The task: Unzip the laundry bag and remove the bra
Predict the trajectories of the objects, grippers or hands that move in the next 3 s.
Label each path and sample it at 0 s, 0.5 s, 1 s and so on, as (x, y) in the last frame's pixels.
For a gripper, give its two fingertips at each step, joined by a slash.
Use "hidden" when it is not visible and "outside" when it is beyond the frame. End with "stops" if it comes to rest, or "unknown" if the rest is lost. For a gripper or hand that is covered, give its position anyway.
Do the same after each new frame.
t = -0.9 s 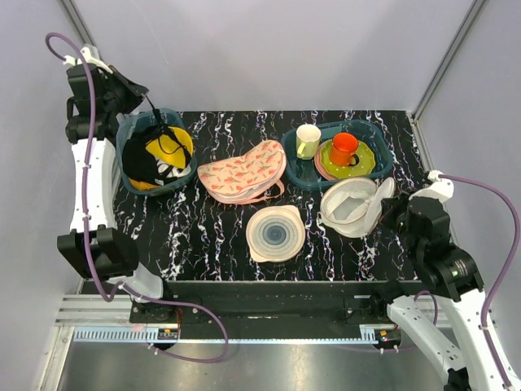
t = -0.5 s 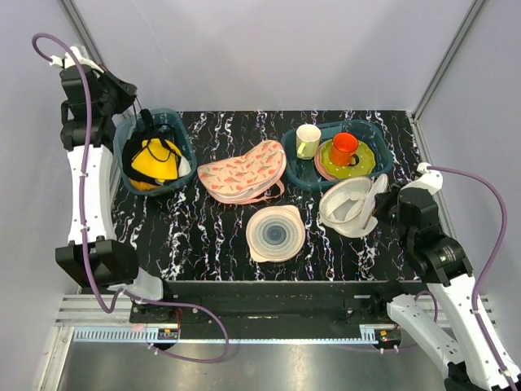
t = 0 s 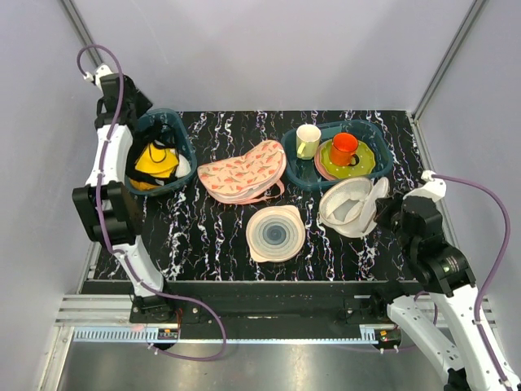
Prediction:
white mesh laundry bag: (353, 207) (353, 208) (357, 206) (375, 201) (382, 196) (361, 203) (354, 214)
robot's left gripper: (135, 109)/(146, 100) (163, 95)/(189, 81) (243, 163)/(267, 160) (256, 170)/(278, 168) (236, 171)/(259, 168) (227, 168)/(250, 164) (224, 170)/(248, 166)
robot's right gripper: (379, 201)/(379, 201) (369, 206)/(369, 206) (390, 210)/(390, 210) (409, 189)/(409, 189) (409, 185)/(409, 185) (393, 182)/(393, 182) (360, 186)/(392, 192)

